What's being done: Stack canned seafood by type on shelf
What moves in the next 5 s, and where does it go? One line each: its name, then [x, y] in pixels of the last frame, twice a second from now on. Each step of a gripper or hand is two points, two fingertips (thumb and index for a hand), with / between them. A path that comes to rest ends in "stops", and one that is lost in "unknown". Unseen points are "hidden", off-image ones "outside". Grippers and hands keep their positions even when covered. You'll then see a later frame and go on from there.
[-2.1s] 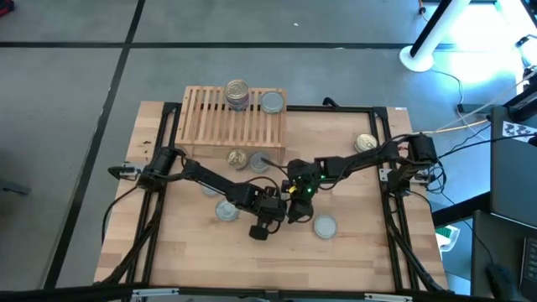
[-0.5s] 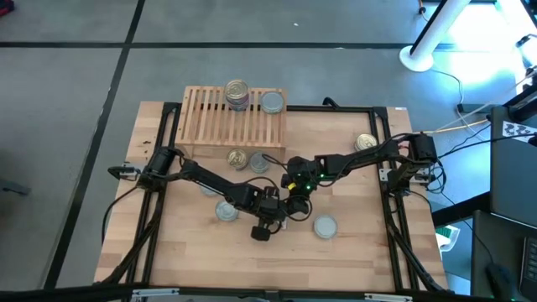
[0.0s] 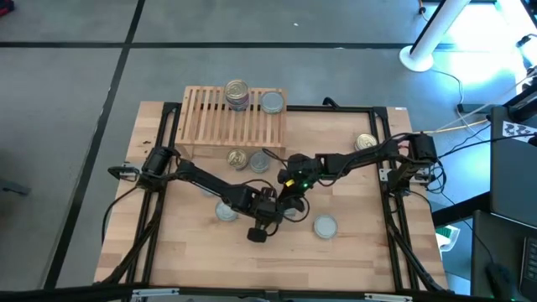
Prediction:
silver seafood can: [289, 207] [289, 207] [288, 207] [289, 206] [288, 206] [288, 206] [287, 206] [285, 180] [284, 138] [281, 104] [276, 97]
robot's left gripper: [271, 219]/[271, 219] [273, 219]/[273, 219] [275, 218]/[275, 218] [275, 218]/[275, 218] [275, 218]/[275, 218] [274, 218]/[274, 218] [274, 218]/[273, 218] [270, 211]/[270, 212] [261, 172]/[261, 173] [269, 138]/[269, 138] [274, 119]/[275, 119]
robot's right gripper: [278, 210]/[277, 202] [282, 200]/[279, 193] [297, 213]/[290, 202] [295, 212]/[289, 201] [292, 213]/[287, 201] [292, 214]/[286, 203] [288, 214]/[284, 204] [287, 198]/[284, 190] [287, 145]/[288, 138] [284, 110]/[284, 104] [277, 104]/[277, 98]

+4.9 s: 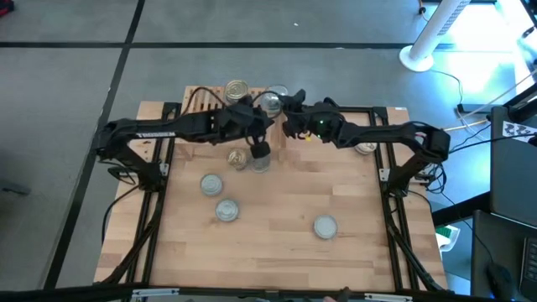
human hand: outside [321, 300]/[324, 296] [310, 299]/[321, 292] [309, 299]/[319, 292] [308, 299]/[317, 292] [307, 299]/[316, 289] [306, 299]/[314, 286] [309, 299]/[318, 286] [315, 300]/[324, 286] outside outside
robot's left gripper: [273, 122]/[273, 122] [277, 109]/[277, 109] [276, 107]/[277, 107] [278, 107]/[278, 107] [280, 106]/[281, 107] [281, 107]/[282, 108] [280, 108]/[281, 108] [279, 106]/[280, 106] [277, 106]/[277, 106] [273, 115]/[273, 116] [255, 161]/[255, 161]
robot's right gripper: [278, 103]/[278, 97] [276, 105]/[276, 99] [277, 104]/[277, 98] [276, 108]/[275, 101] [275, 108]/[275, 102] [276, 109]/[275, 102] [275, 112]/[273, 104] [275, 113]/[273, 102] [276, 109]/[276, 98] [295, 105]/[298, 92] [295, 122]/[300, 107]

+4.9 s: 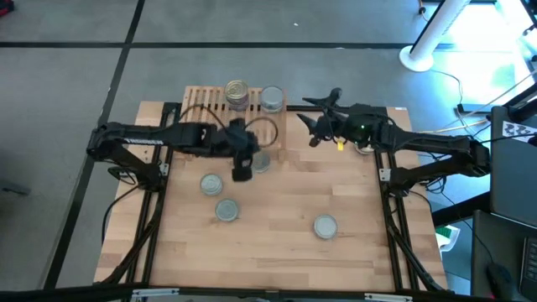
robot's left gripper: [259, 151]/[259, 151] [243, 189]/[243, 189] [234, 210]/[235, 216] [231, 228]/[230, 235] [230, 224]/[230, 230] [229, 220]/[230, 226] [230, 219]/[231, 224] [231, 218]/[233, 223] [233, 219]/[235, 224] [229, 215]/[231, 220] [228, 213]/[230, 217]
robot's right gripper: [297, 113]/[302, 98] [294, 161]/[293, 146] [287, 191]/[283, 177] [283, 203]/[277, 191] [275, 207]/[269, 195] [275, 210]/[269, 197] [273, 218]/[266, 206] [269, 220]/[263, 207] [257, 223]/[251, 211] [249, 226]/[244, 214] [241, 219]/[237, 207]

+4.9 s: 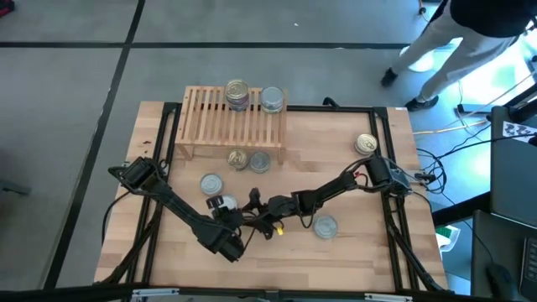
silver seafood can: [226, 206] [226, 206] [227, 206] [228, 207] [230, 208] [231, 208] [233, 209] [236, 209] [240, 210] [243, 211] [244, 210]
robot's left gripper: [228, 213]/[230, 218] [230, 216]/[230, 216] [232, 217]/[232, 217] [234, 217]/[234, 217] [236, 216]/[236, 216] [238, 218]/[238, 218] [241, 219]/[241, 219] [242, 217]/[242, 217] [243, 216]/[243, 216] [247, 218]/[247, 218] [245, 217]/[247, 221]

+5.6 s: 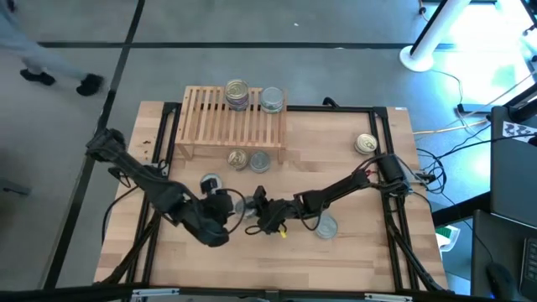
silver seafood can: [247, 207] [257, 167] [267, 126] [275, 95] stops
human hand: outside outside outside outside [315, 299]/[323, 294] [308, 298]/[319, 294] [303, 297]/[317, 293] [302, 297]/[317, 291] [300, 297]/[315, 290] [298, 297]/[312, 289] [297, 298]/[309, 289]
robot's left gripper: [233, 208]/[234, 213] [234, 186]/[235, 190] [238, 155]/[240, 160] [260, 122]/[261, 127] [270, 106]/[272, 110] [273, 104]/[275, 108] [271, 99]/[273, 103] [271, 99]/[273, 103] [273, 102]/[275, 106] [272, 102]/[274, 105] [269, 98]/[271, 101]
robot's right gripper: [249, 212]/[246, 206] [252, 193]/[249, 188] [266, 132]/[266, 126] [276, 99]/[275, 93] [273, 99]/[272, 93] [274, 98]/[273, 91] [273, 99]/[273, 92] [273, 100]/[272, 92] [271, 102]/[270, 94] [270, 104]/[269, 93] [268, 106]/[267, 95]

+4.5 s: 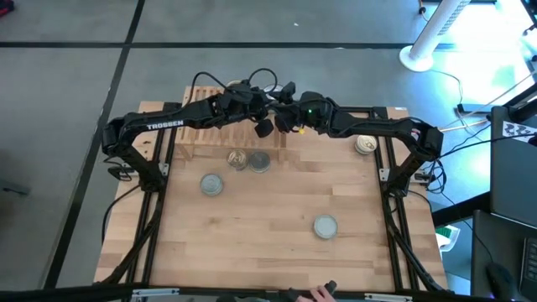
robot's left gripper: [272, 102]/[274, 105] [269, 98]/[271, 101] [272, 101]/[274, 105] [274, 105]/[275, 106] [271, 100]/[271, 100] [270, 100]/[270, 100] [257, 126]/[257, 126] [238, 163]/[238, 164] [221, 181]/[221, 183] [215, 191]/[218, 198] [217, 195]/[219, 201]
robot's right gripper: [270, 104]/[269, 93] [268, 106]/[267, 95] [268, 107]/[266, 96] [268, 107]/[266, 96] [267, 107]/[266, 96] [270, 104]/[269, 93] [287, 108]/[287, 97] [301, 139]/[301, 127] [299, 177]/[298, 163] [288, 196]/[285, 182] [284, 198]/[282, 184]

